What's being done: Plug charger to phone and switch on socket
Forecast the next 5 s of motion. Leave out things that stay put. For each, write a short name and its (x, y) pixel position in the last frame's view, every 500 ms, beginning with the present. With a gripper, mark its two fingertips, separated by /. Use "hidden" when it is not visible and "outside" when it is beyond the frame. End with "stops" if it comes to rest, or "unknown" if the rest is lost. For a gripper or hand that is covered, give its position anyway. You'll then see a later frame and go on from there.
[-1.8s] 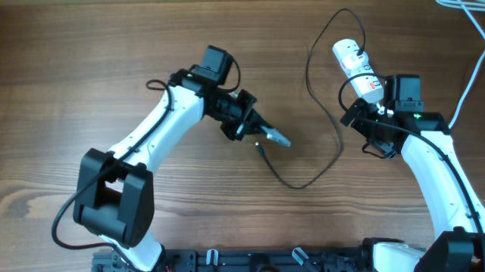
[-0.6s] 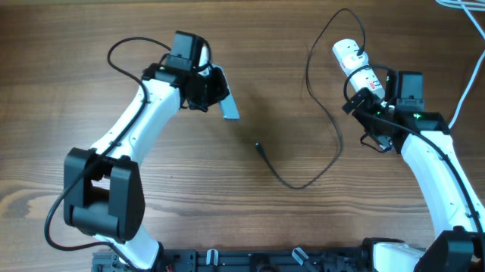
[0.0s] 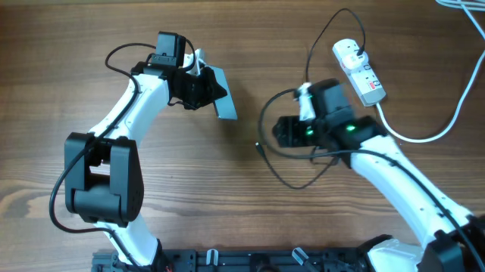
light blue smartphone: (221, 93) (211, 91) (213, 91) (218, 89) (220, 88) (224, 87) (234, 66) (227, 70) (209, 77) (199, 81) (199, 81)
black charger cable: (321, 106) (321, 106) (321, 106) (321, 106) (321, 105) (321, 104) (293, 96) stops
robot's left gripper: (225, 95)/(225, 94) (214, 93)/(215, 92) (215, 92)/(216, 92) (223, 91)/(224, 90) (223, 90)/(224, 90) (229, 89)/(229, 89) (240, 68)/(240, 67) (233, 71)/(233, 71) (204, 81)/(204, 81) stops
robot's right gripper: (274, 131)/(298, 129) (256, 150)/(267, 145) (259, 162)/(270, 155) (262, 159)/(265, 157) (262, 158)/(268, 154) (266, 154)/(266, 154) (238, 138)/(238, 138) (243, 140)/(247, 140) (269, 153)/(281, 152) (312, 158)/(327, 159) (290, 138)/(290, 138)

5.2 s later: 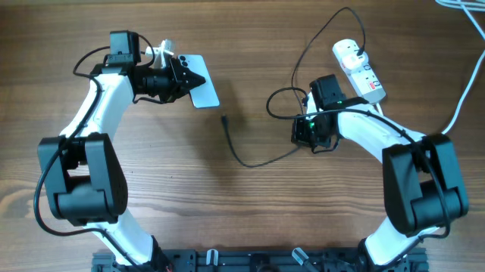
black charger cable: (293, 95) (305, 97) (315, 98) (314, 98) (314, 97) (314, 97) (314, 97) (314, 97) (314, 97) (311, 97) (297, 94)
robot's left gripper: (204, 82)/(204, 82) (204, 82)/(204, 81) (199, 82)/(199, 82) (195, 84)/(196, 83) (195, 84)/(196, 84) (195, 84)/(196, 84) (195, 84)/(196, 84) (195, 84)/(196, 84) (195, 84)/(196, 84) (202, 80)/(203, 80) (209, 71)/(210, 71)
robot's right gripper: (295, 141)/(295, 141) (321, 147)/(328, 147) (258, 123)/(268, 122) (247, 136)/(259, 132) (253, 138)/(262, 135) (253, 139)/(263, 135) (255, 139)/(259, 137) (256, 138)/(256, 138) (257, 136)/(258, 136) (249, 140)/(249, 140) (228, 131)/(229, 131)

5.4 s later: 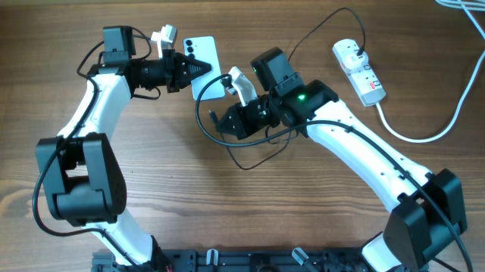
light blue smartphone: (204, 68) (208, 70) (208, 69) (208, 68) (208, 68) (208, 67) (210, 67) (215, 68) stops
robot's left gripper: (210, 69)/(210, 69) (215, 70)/(215, 70) (215, 70)/(215, 70) (215, 70)/(215, 69) (215, 69)/(215, 68) (215, 68)/(215, 68) (215, 68)/(215, 68) (222, 69)/(222, 69) (222, 67)/(222, 67) (222, 67)/(222, 66) (227, 69)/(227, 69)

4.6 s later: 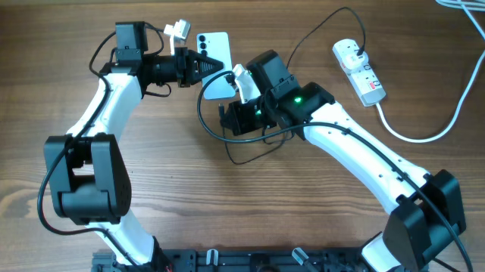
light blue smartphone: (216, 66) (219, 67) (221, 67) (221, 67) (221, 67) (221, 68) (221, 69) (222, 70) (224, 71) (224, 70) (230, 77)
robot's left gripper: (222, 67)/(222, 66) (227, 69)/(227, 69) (227, 69)/(227, 69) (227, 69)/(227, 69) (227, 69)/(227, 69) (227, 71)/(227, 71) (227, 71)/(227, 71) (228, 72)/(228, 72) (230, 73)/(230, 73) (231, 72)/(231, 72) (237, 79)/(237, 79)
robot's right gripper: (222, 121)/(223, 121) (223, 120)/(223, 119) (226, 119)/(226, 119) (225, 121)/(226, 121) (227, 122)/(227, 122) (227, 122)/(227, 122) (226, 122)/(226, 122) (225, 122)/(226, 122) (232, 122)/(232, 122) (227, 117)/(228, 117) (211, 99)/(235, 97)

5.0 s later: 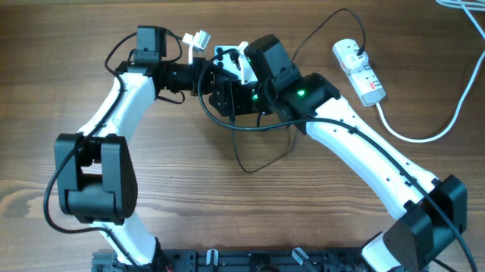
light blue smartphone: (230, 77) (229, 76) (229, 74) (229, 75) (229, 87) (229, 98) (234, 106) (236, 113) (238, 119) (246, 119) (251, 119)
black charger cable: (291, 93) (291, 93) (291, 92) (291, 93) (293, 98) (295, 103) (297, 106) (299, 108) (301, 110) (308, 110) (313, 110)
robot's left gripper: (237, 79)/(237, 79) (235, 74)/(236, 74) (236, 74)/(236, 74) (236, 77)/(236, 76) (238, 80)/(238, 79) (229, 99)/(230, 99) (238, 110)/(239, 110) (238, 114)/(239, 114) (236, 121)/(239, 120) (236, 122)/(240, 122) (213, 117)/(237, 113)
robot's right gripper: (211, 99)/(235, 97) (220, 123)/(242, 119) (228, 124)/(238, 123) (231, 122)/(232, 122) (205, 118)/(240, 113) (260, 107)/(299, 108) (307, 95)/(347, 102) (346, 88)/(385, 99) (342, 89)/(381, 99) (342, 89)/(381, 100) (355, 80)/(393, 92)

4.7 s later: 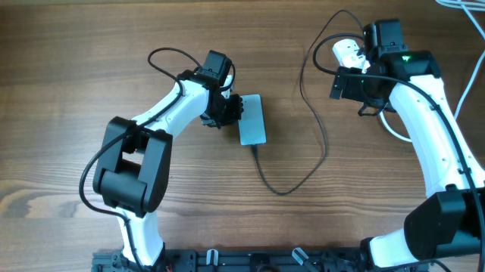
robot's left gripper: (234, 121)/(237, 121) (196, 112)/(227, 105) stops
robot's right gripper: (338, 90)/(377, 99) (361, 76)/(395, 88) (369, 69)/(398, 83) (371, 65)/(399, 80) (370, 66)/(398, 81) (369, 67)/(398, 80) (368, 67)/(398, 80) (365, 67)/(392, 82) (365, 68)/(392, 83) (367, 76)/(399, 82) (367, 73)/(400, 79)

